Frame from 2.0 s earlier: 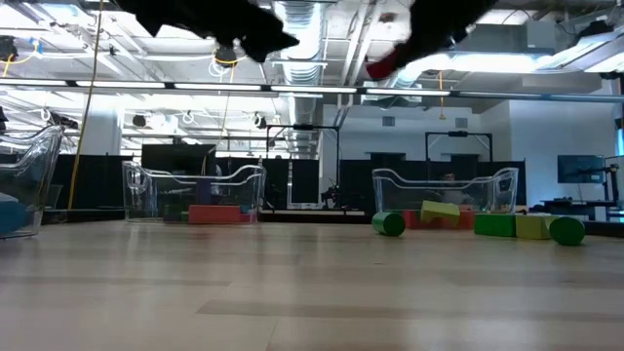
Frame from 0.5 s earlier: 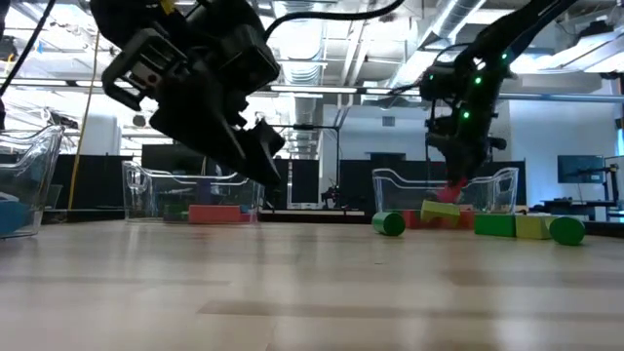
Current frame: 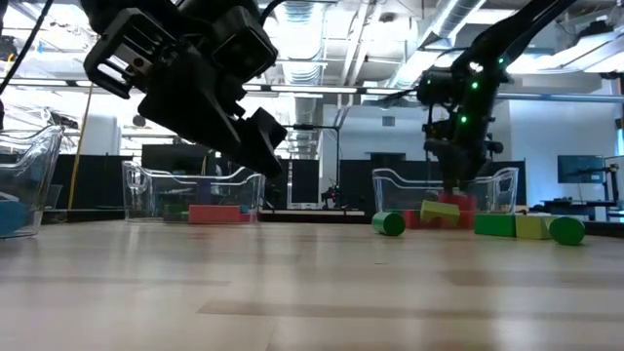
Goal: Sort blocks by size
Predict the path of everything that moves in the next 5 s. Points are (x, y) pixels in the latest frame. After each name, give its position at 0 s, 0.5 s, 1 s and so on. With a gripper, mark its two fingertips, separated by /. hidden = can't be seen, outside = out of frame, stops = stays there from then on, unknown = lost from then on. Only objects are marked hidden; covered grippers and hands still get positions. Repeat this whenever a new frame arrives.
robot's left gripper: (271, 171)/(234, 152) (279, 167)/(243, 147) (283, 168)/(251, 149) (283, 167)/(249, 148) (283, 167)/(250, 149) (285, 168)/(252, 152) (280, 174)/(247, 159) (279, 175)/(245, 161) (279, 175)/(246, 160) (284, 169)/(251, 154) (284, 169)/(251, 154)
robot's right gripper: (446, 194)/(462, 191) (440, 158)/(455, 159) (455, 129)/(466, 137) (507, 108)/(508, 125) (546, 111)/(551, 125) (519, 168)/(530, 160) (504, 180)/(515, 170) (523, 159)/(537, 150) (562, 185)/(568, 174) (594, 204)/(592, 191) outside/(611, 196)

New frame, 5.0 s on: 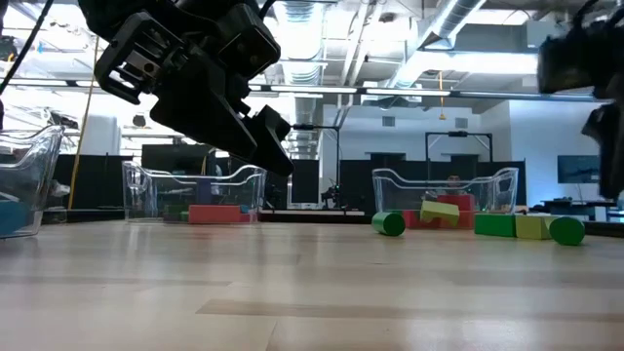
robot's left gripper: (284, 169)/(251, 154) (287, 166)/(255, 151) (293, 160)/(260, 145) (295, 156)/(263, 142) (295, 156)/(263, 142) (295, 156)/(261, 144) (292, 160)/(257, 149) (290, 162)/(256, 149) (296, 154)/(263, 139) (306, 141)/(274, 125) (307, 141)/(275, 128)
robot's right gripper: outside/(611, 196) outside outside outside (542, 201)/(573, 205) (553, 218)/(591, 218) (572, 242)/(612, 238) outside outside outside outside

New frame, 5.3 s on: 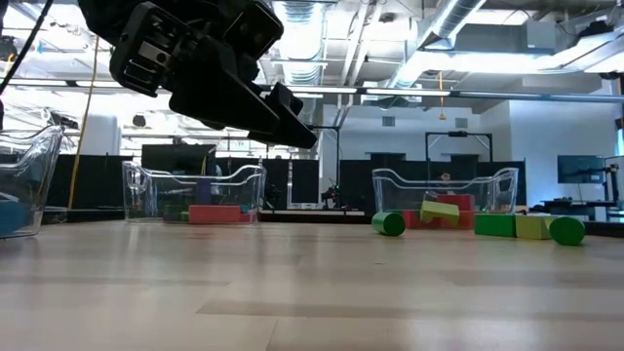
long blue block: hidden hidden hidden hidden hidden hidden hidden (589, 249) (589, 249) (589, 249) (568, 245)
robot's left gripper: (307, 141)/(275, 128) (307, 141)/(275, 127) (306, 143)/(274, 129) (306, 144)/(274, 129) (306, 144)/(274, 129) (305, 144)/(274, 130) (301, 150)/(269, 136) (299, 153)/(266, 141) (299, 153)/(265, 142) (299, 153)/(265, 142) (309, 154)/(281, 150)
robot's right gripper: outside outside outside outside outside (603, 243)/(593, 240) (563, 199)/(552, 200) outside/(610, 200) outside outside outside/(614, 256)

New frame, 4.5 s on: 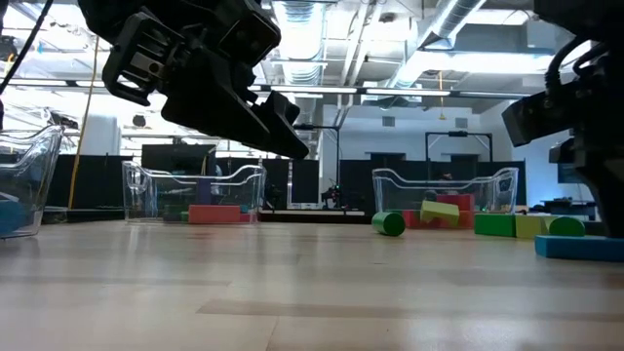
long blue block: (589, 249) (568, 245) (504, 218) (395, 151) (342, 88) (329, 70) (329, 73) (319, 85) (296, 86) (259, 99) (226, 149)
robot's left gripper: (299, 153)/(265, 142) (309, 154)/(281, 150) (324, 128)/(293, 129) (331, 87)/(294, 102) (333, 75)/(301, 91) (327, 68)/(311, 80) (328, 61)/(314, 72) (318, 77)/(309, 84) (302, 85)/(295, 91) (242, 78)/(242, 80) (199, 145)/(200, 146)
robot's right gripper: outside outside/(614, 256) (549, 240)/(531, 243) (412, 159)/(404, 179) (346, 79)/(342, 107) (348, 79)/(343, 107) (352, 85)/(347, 112) (361, 99)/(356, 129) (395, 90)/(386, 125) (437, 88)/(420, 114) (445, 96)/(428, 117)

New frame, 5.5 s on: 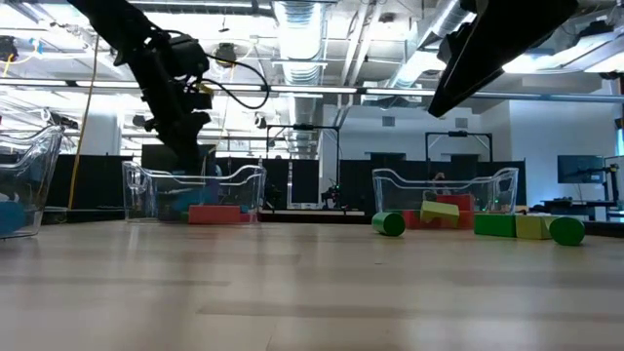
robot's left gripper: (190, 160)/(195, 161) (196, 154)/(203, 156) (239, 103)/(238, 93) (241, 91)/(232, 79) (245, 102)/(236, 91) (244, 103)/(235, 92) (243, 104)/(234, 93) (241, 106)/(231, 95) (241, 106)/(232, 95) (242, 105)/(232, 94) (245, 102)/(236, 91)
robot's right gripper: (448, 93)/(430, 114) (434, 102)/(425, 117) (384, 133)/(402, 142) (378, 199)/(402, 202) (385, 238)/(410, 235) (386, 236)/(404, 232) (397, 237)/(404, 235) (414, 189)/(416, 183) (422, 199)/(406, 186) (421, 204)/(402, 192) (408, 230)/(386, 219)

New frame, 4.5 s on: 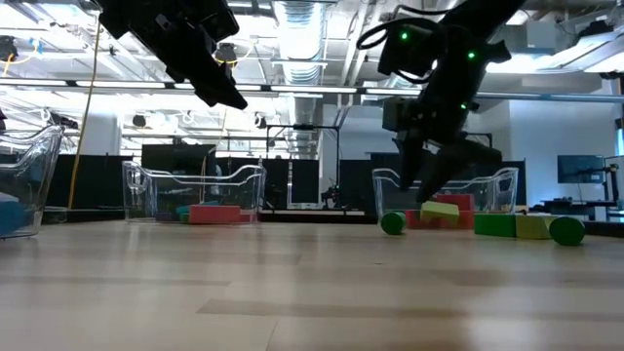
green cylinder: (393, 223) (389, 223) (387, 223) (384, 223) (382, 223) (382, 223) (356, 177) (323, 128) (294, 86) (289, 74) (289, 71)
robot's left gripper: (242, 105)/(232, 94) (245, 102)/(236, 91) (244, 104)/(234, 93) (243, 103)/(234, 92) (241, 99)/(229, 87) (238, 100)/(226, 89) (240, 96)/(227, 87) (252, 48)/(230, 48) (265, 55)/(242, 65) (278, 47)/(259, 60) (293, 58)/(274, 74)
robot's right gripper: (421, 204)/(402, 192) (408, 230)/(386, 219) (406, 228)/(391, 222) (382, 219)/(374, 217) (387, 224)/(377, 220) (386, 235)/(377, 231) (363, 199)/(357, 198) (320, 130)/(315, 139) (284, 67)/(280, 86) (286, 63)/(281, 84) (281, 59)/(277, 80)

